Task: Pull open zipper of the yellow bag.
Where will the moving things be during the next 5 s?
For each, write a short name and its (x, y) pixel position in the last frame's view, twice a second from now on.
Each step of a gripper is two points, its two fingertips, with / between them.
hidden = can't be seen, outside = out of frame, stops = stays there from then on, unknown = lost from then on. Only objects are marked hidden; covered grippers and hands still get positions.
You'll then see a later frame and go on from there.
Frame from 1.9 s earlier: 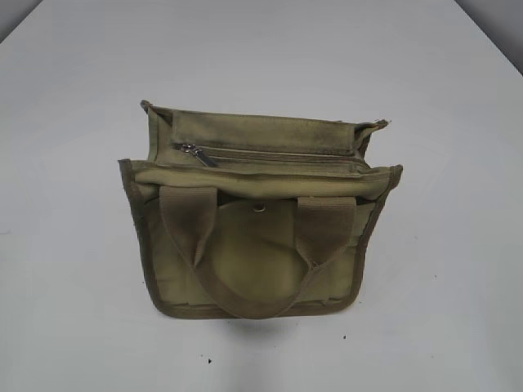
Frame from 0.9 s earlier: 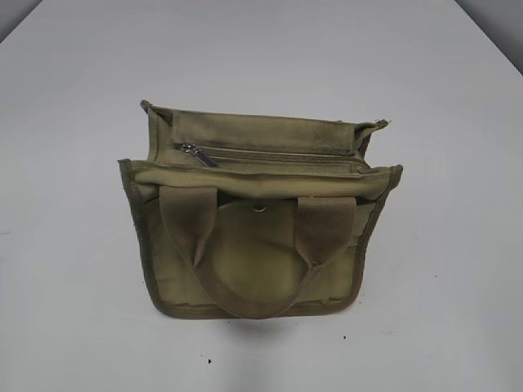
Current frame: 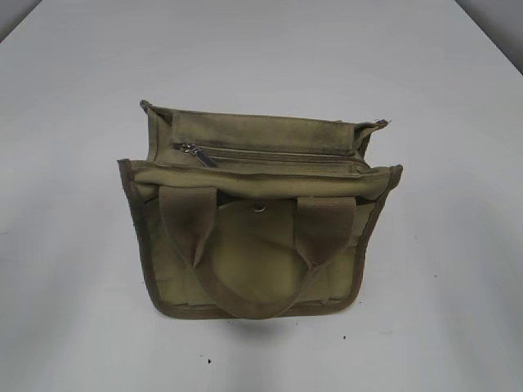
metal zipper pull: (199, 155) (199, 155) (198, 154) (201, 152) (198, 147) hidden hidden (196, 145) (197, 144) (197, 143) (277, 147)
robot's left gripper: outside (134, 121)/(149, 111) (176, 138)/(191, 128) (200, 134)/(201, 133) (196, 123)/(197, 123) (196, 123)/(197, 123) (196, 124)/(197, 124) (194, 125)/(195, 124) (193, 123)/(194, 123) (196, 123)/(196, 123) (198, 121)/(198, 121)
robot's right gripper: outside (408, 127)/(444, 96) (256, 128)/(284, 93) (207, 127)/(235, 92) (207, 144)/(229, 114) (175, 164)/(192, 134) (175, 143)/(193, 113) (206, 164)/(216, 146) (202, 168)/(211, 153) (205, 163)/(205, 163) (270, 152)/(270, 152)

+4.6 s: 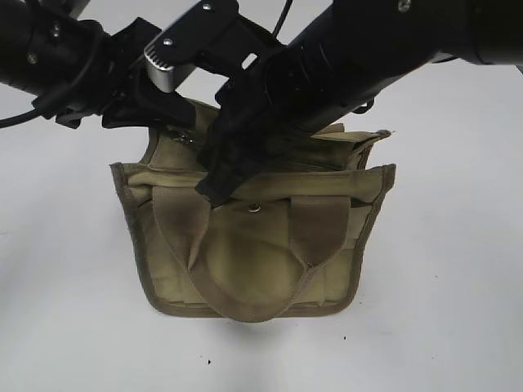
metal zipper pull: (197, 144) (288, 148) (378, 152) (376, 157) (365, 162) (359, 165) stops
robot's left gripper: (196, 124)/(196, 123) (198, 121)/(198, 121) (196, 122)/(196, 122) (185, 120)/(190, 117) (44, 75)/(69, 76) outside outside stops
robot's right gripper: (205, 164)/(205, 164) (286, 149)/(286, 149) (401, 149)/(401, 149) (409, 162)/(425, 153) (494, 222)/outside outside outside stops

